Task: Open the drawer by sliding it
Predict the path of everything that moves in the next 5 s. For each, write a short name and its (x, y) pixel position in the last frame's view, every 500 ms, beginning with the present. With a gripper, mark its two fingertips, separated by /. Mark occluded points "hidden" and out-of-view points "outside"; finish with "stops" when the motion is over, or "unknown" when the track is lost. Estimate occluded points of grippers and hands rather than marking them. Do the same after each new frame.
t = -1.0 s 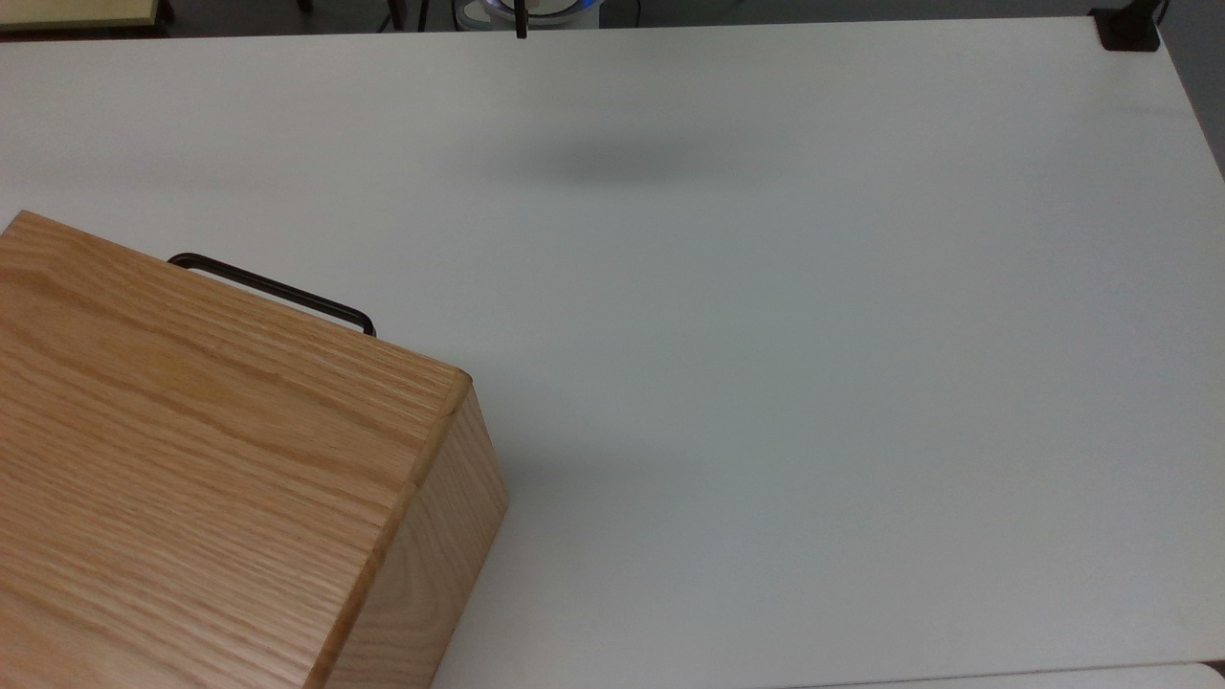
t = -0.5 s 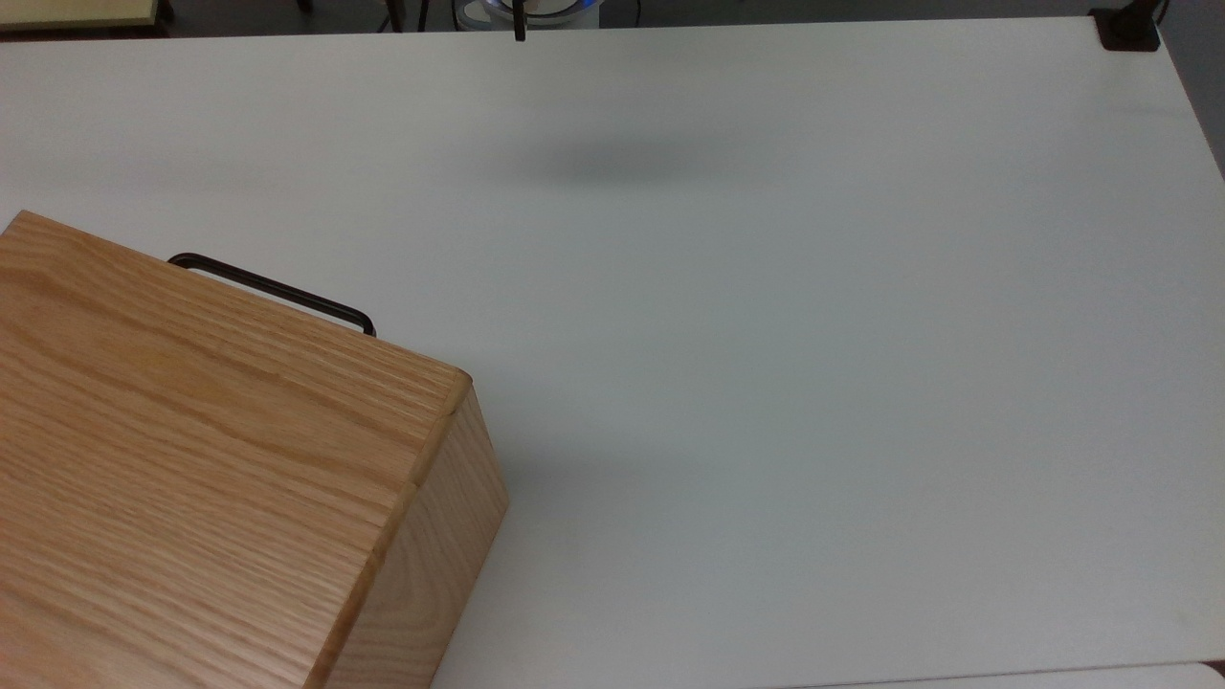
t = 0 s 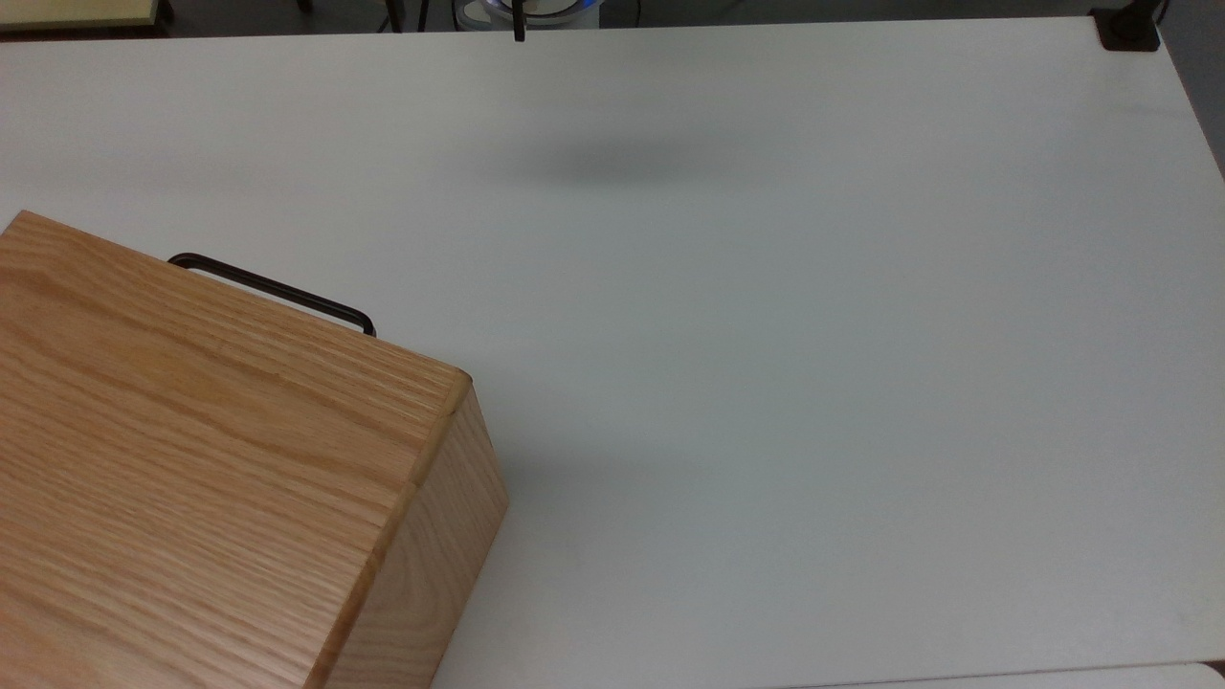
wooden drawer with black handle: (211, 465) (211, 465) (211, 465) (211, 465) (211, 465) (211, 465) (211, 465) (211, 465) (250, 399) (313, 290) (360, 210)
gripper: (405, 30)/(514, 38) (399, 27)/(508, 39) (367, 38)/(432, 88) (303, 124)/(276, 174) (275, 193)/(252, 217) (274, 219)/(249, 242) (270, 269)/(246, 291) (249, 277)/(238, 287) (288, 218)/(280, 227) (346, 120)/(342, 131) (400, 41)/(398, 51)

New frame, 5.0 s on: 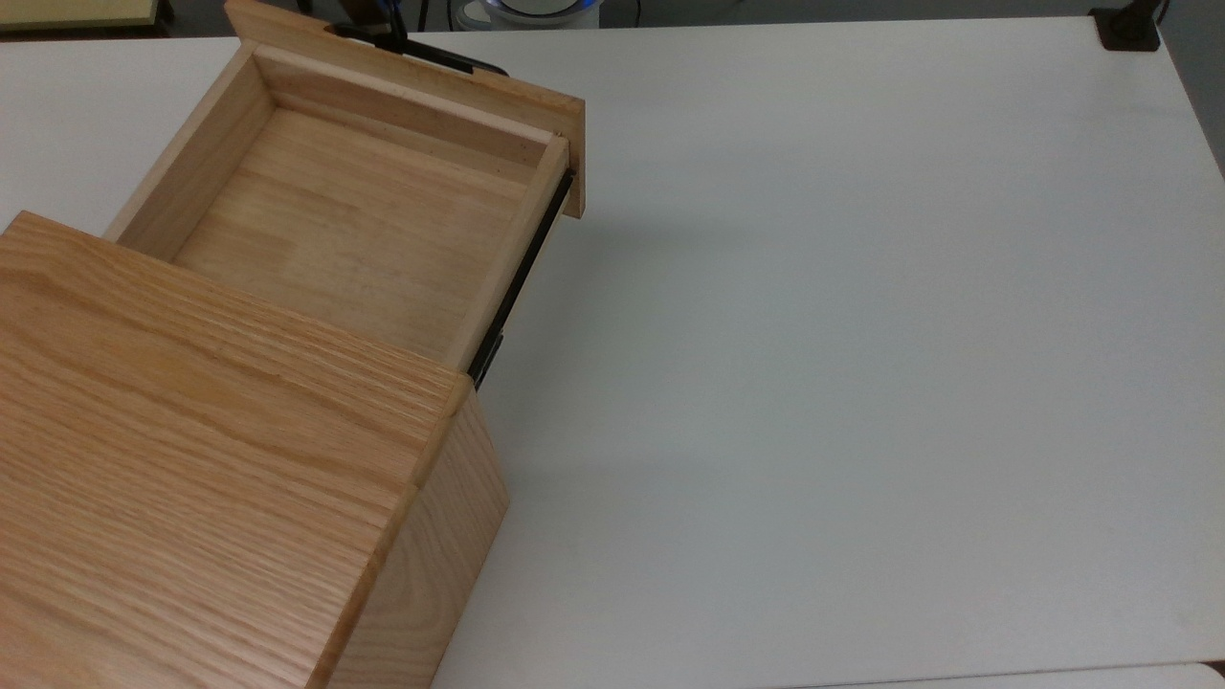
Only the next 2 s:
gripper: (398, 43)/(396, 54) outside/(422, 3) outside (420, 14)/(515, 46) (387, 39)/(494, 49)

